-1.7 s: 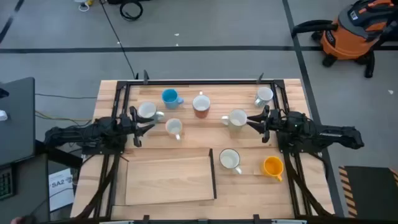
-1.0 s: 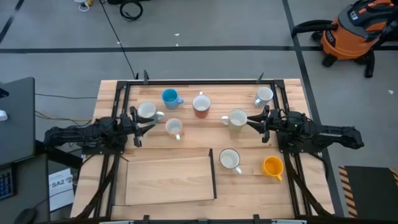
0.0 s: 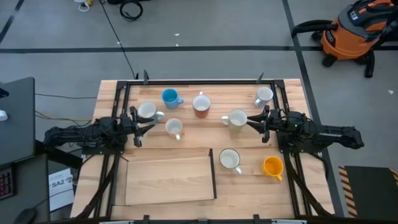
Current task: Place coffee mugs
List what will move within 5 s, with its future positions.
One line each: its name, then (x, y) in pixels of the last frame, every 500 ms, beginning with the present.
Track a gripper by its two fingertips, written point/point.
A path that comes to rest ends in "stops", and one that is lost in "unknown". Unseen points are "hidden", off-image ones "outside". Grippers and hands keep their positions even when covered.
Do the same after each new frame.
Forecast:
robot's left gripper: (154, 120)/(155, 125) (154, 119)/(155, 123) (154, 118)/(155, 123) (152, 112)/(155, 123) (151, 111)/(154, 122) (144, 99)/(146, 107) (139, 95)/(147, 99) (131, 105)/(142, 107) (130, 106)/(141, 107) (136, 109)/(147, 111) (139, 110)/(147, 113)

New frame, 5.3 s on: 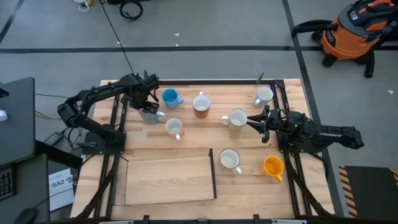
gray mug with white interior: (150, 113) (151, 113) (151, 110) (153, 111) (157, 129) (156, 160) (154, 196) (155, 194) stops
robot's left gripper: (141, 110)/(145, 112) (143, 111)/(144, 111) (143, 105)/(143, 105) (144, 101)/(144, 102) (152, 121)/(153, 122) (148, 151)/(149, 152) (147, 185)/(147, 186) (146, 184)/(147, 185) stops

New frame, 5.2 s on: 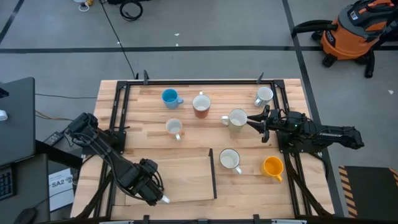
robot's left gripper: (143, 183)/(148, 186) (140, 181)/(146, 184) (142, 177)/(148, 181) (157, 163)/(161, 167) (161, 154)/(165, 158) (161, 154)/(165, 158) (161, 154)/(166, 158) (162, 154)/(166, 159) (165, 156)/(169, 160) stops
robot's right gripper: (246, 122)/(247, 117) (246, 122)/(247, 117) (246, 122)/(247, 117) (249, 119)/(248, 116) (249, 117)/(249, 113) (236, 132)/(236, 128) (231, 144)/(232, 140) (231, 149)/(232, 144) (231, 153)/(232, 148) (231, 152)/(231, 150) (228, 143)/(229, 143)

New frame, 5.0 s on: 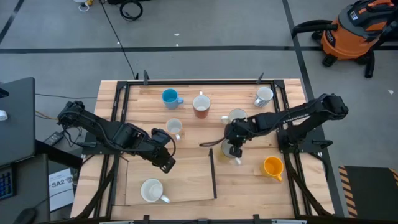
pale yellow mug with dark rim: (229, 152) (216, 131) (204, 129) (202, 133) (201, 134) stops
robot's left gripper: (167, 156)/(171, 159) (167, 154)/(171, 158) (171, 141)/(175, 145) (172, 134)/(177, 138) (172, 136)/(176, 140) (172, 136)/(176, 140) (172, 135)/(176, 139) (187, 122)/(191, 126) (193, 119)/(197, 122) (193, 124)/(197, 127) (194, 125)/(196, 128)
robot's right gripper: (228, 142)/(228, 142) (217, 120)/(217, 119) (205, 118)/(205, 117) (202, 124)/(202, 123) (200, 125)/(201, 123) (199, 129)/(200, 124) (201, 120)/(202, 115) (212, 108)/(213, 102) stops

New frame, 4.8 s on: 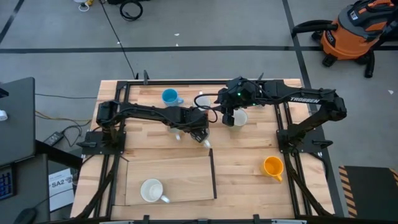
pale yellow mug with dark rim: (200, 135) (200, 136) (197, 137) (186, 142) (164, 153) (155, 159) (155, 163) (156, 165) stops
robot's left gripper: (193, 125)/(197, 128) (195, 127)/(195, 127) (194, 128)/(194, 129) (182, 130)/(183, 130) (154, 145)/(155, 146) (142, 154)/(143, 155) (147, 160)/(148, 161) (145, 163)/(146, 163) (144, 164)/(147, 165) stops
robot's right gripper: (214, 110)/(214, 104) (213, 110)/(214, 104) (213, 111)/(214, 105) (213, 110)/(214, 105) (213, 110)/(214, 104) (213, 110)/(214, 104) (213, 110)/(214, 104) (219, 117)/(220, 111) (236, 112)/(238, 106) (249, 91)/(252, 86) (263, 78)/(267, 74)

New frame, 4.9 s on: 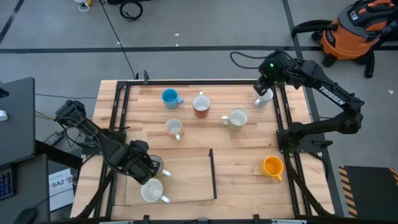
robot's left gripper: (143, 163)/(148, 165) (144, 162)/(150, 164) (144, 159)/(149, 162) (146, 159)/(151, 161) (148, 159)/(153, 161) (149, 160)/(154, 162) (150, 161)/(155, 163) (151, 163)/(156, 165) stops
robot's right gripper: (261, 79)/(265, 76) (263, 77)/(267, 74) (264, 79)/(269, 76) (265, 89)/(268, 85) (263, 88)/(267, 84) (263, 89)/(266, 85) (262, 92)/(264, 88) (259, 96)/(260, 92) (260, 84)/(263, 80) stops

